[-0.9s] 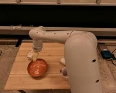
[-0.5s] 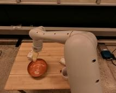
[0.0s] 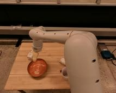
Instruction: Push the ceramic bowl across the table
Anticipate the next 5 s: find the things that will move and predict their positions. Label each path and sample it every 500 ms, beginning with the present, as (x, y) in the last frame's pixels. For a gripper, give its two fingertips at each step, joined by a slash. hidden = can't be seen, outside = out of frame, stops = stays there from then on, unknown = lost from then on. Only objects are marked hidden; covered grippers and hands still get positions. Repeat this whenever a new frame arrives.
orange ceramic bowl: (37, 68) (37, 68) (37, 68) (37, 68) (37, 68) (37, 68) (37, 68) (37, 68) (39, 65) (40, 62) (42, 59)
robot's right gripper: (34, 61)/(39, 52) (34, 61)/(39, 52) (34, 61)/(39, 52) (34, 61)/(39, 52) (34, 64)/(39, 54) (34, 70)/(39, 60) (34, 73)/(39, 64) (35, 73)/(39, 64) (36, 72)/(40, 63) (39, 65)/(43, 57) (41, 62)/(45, 54)

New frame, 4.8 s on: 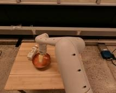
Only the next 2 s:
orange ceramic bowl: (41, 60) (44, 58) (46, 55) (48, 53) (50, 51)
robot's right gripper: (40, 63)/(44, 55) (43, 60)/(47, 52) (46, 58)/(49, 50) (48, 56)/(51, 48) (50, 54)/(54, 47)

